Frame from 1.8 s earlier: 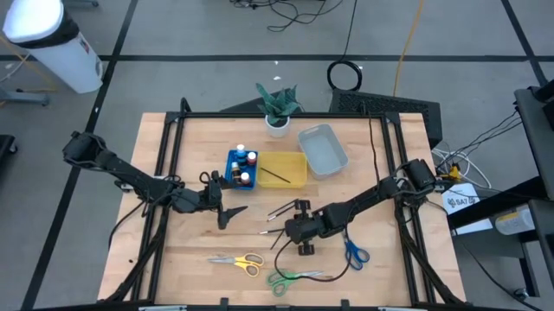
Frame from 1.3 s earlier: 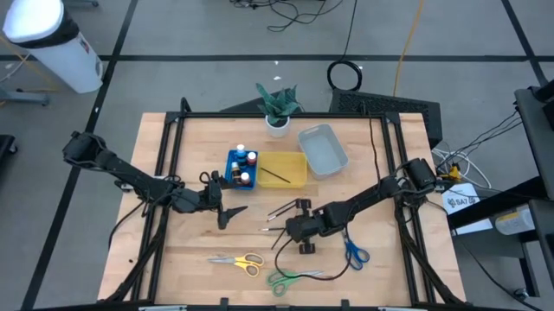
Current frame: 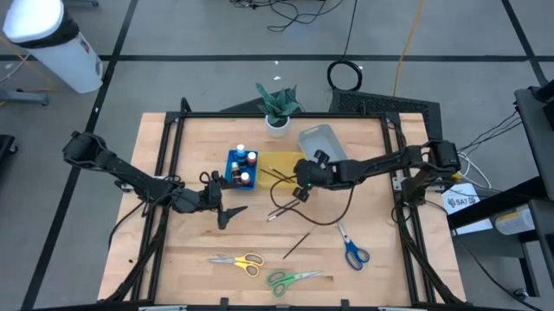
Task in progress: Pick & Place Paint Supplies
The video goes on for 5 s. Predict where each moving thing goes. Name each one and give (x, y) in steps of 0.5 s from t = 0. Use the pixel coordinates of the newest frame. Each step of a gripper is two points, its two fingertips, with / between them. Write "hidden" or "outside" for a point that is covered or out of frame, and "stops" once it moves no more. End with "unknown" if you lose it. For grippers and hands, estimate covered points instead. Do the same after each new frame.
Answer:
thin dark paintbrush: (296, 245) (299, 249) (303, 253) (304, 256) (299, 254) (294, 239) (289, 217) (285, 195) (280, 175) (281, 167) (284, 165)
robot's right gripper: (296, 174)/(299, 169) (297, 226)/(296, 219) (317, 246)/(315, 239) (319, 249)/(317, 242) (321, 246)/(321, 243) (316, 239)/(316, 239) (301, 237)/(301, 237) (294, 195)/(294, 195) (297, 176)/(297, 176) (294, 176)/(296, 173) (290, 207)/(290, 200)

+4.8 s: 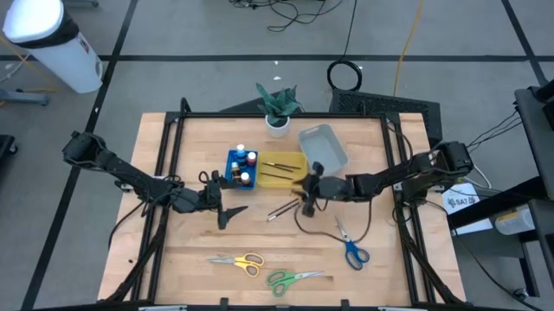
paintbrush with silver ferrule: (283, 212) (283, 212) (283, 212) (282, 212) (282, 214) (282, 205) (282, 187) (282, 169) (282, 173) stops
robot's right gripper: (289, 190)/(291, 183) (293, 211)/(292, 205) (296, 210)/(295, 204) (299, 211)/(299, 207) (304, 214)/(304, 213) (297, 217)/(297, 217) (294, 192)/(294, 192) (296, 170)/(296, 169) (289, 183)/(291, 178) (294, 215)/(294, 208) (300, 213)/(302, 201)

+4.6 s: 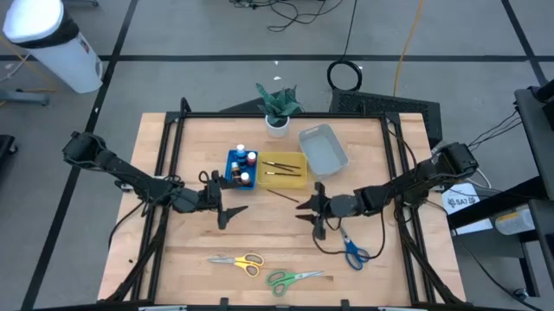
thin dark paintbrush: (283, 196) (283, 196) (283, 196) (285, 198) (289, 203) (290, 205) (281, 187) (278, 176) (276, 180) stops
robot's right gripper: (294, 215)/(295, 209) (302, 212)/(304, 200) (298, 207)/(301, 197) (304, 208)/(305, 204) (310, 207)/(310, 207) (302, 208)/(302, 208) (294, 189)/(294, 189) (292, 174)/(292, 174) (285, 209)/(284, 202) (319, 297)/(307, 282) (344, 267)/(345, 254)

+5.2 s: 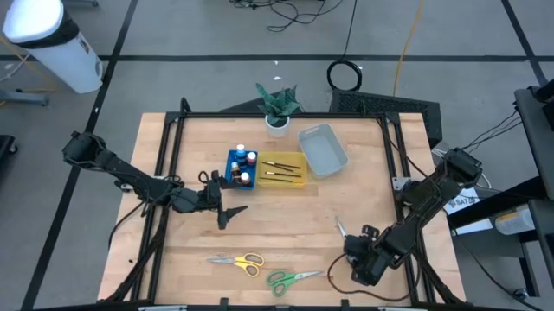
blue-handled scissors: (351, 247) (350, 246) (344, 247) (327, 242) (310, 201) (313, 149) (321, 148) (323, 153) stops
robot's left gripper: (244, 185)/(248, 207) (244, 185)/(248, 207) (244, 185)/(248, 207) (244, 185)/(248, 207) (244, 186)/(248, 207) (244, 186)/(248, 207) (244, 186)/(248, 207) (244, 186)/(248, 207) (244, 186)/(248, 207) (244, 186)/(248, 206) (246, 222)/(241, 244)
robot's right gripper: (352, 264)/(354, 253) (357, 263)/(360, 255) (359, 251)/(360, 248) (340, 249)/(341, 246) (317, 212)/(318, 208) (319, 159)/(320, 156) (332, 155)/(334, 152) (328, 157)/(332, 151) (311, 171)/(313, 165) (317, 239)/(313, 230) (312, 236)/(309, 228)

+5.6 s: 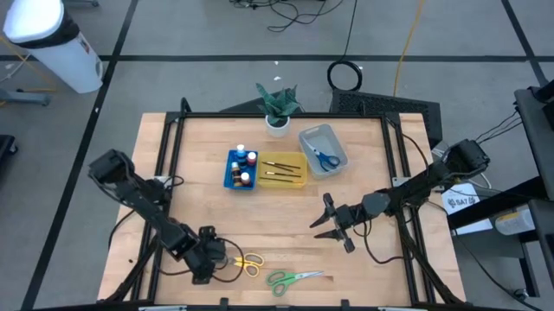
yellow-handled scissors: (239, 263) (239, 260) (244, 255) (265, 240) (279, 231) (280, 228) (281, 224) (282, 222) (283, 220) (290, 205) (302, 181)
robot's left gripper: (219, 249)/(217, 271) (224, 243)/(221, 261) (237, 246)/(236, 251) (264, 234)/(265, 239) (269, 228)/(269, 229) (268, 228)/(268, 228) (265, 222)/(265, 222) (265, 223)/(265, 223) (265, 223)/(265, 223) (266, 224)/(267, 225) (271, 224)/(271, 225)
robot's right gripper: (312, 236)/(309, 228) (312, 236)/(309, 228) (312, 236)/(309, 228) (312, 236)/(309, 228) (312, 236)/(309, 228) (312, 236)/(309, 228) (306, 227)/(306, 219) (294, 235)/(292, 225) (299, 221)/(298, 214) (296, 223)/(296, 222) (294, 226)/(294, 224)

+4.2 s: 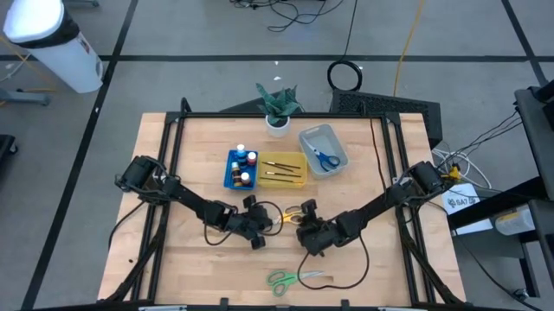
yellow-handled scissors: (283, 219) (295, 195) (307, 172) (319, 149) (321, 151) (323, 153) stops
robot's left gripper: (265, 224)/(265, 224) (270, 227)/(270, 229) (270, 214)/(270, 215) (269, 189)/(269, 192) (269, 188)/(270, 191) (269, 188)/(270, 191) (269, 188)/(270, 191) (263, 252)/(261, 254) (263, 287)/(261, 289) (271, 280)/(270, 281) (272, 276)/(271, 277)
robot's right gripper: (300, 220)/(299, 218) (295, 226)/(295, 225) (295, 211)/(296, 210) (323, 162)/(324, 161) (329, 159)/(329, 158) (325, 160)/(328, 156) (300, 200)/(300, 194) (312, 265)/(307, 257) (302, 254)/(299, 247) stops

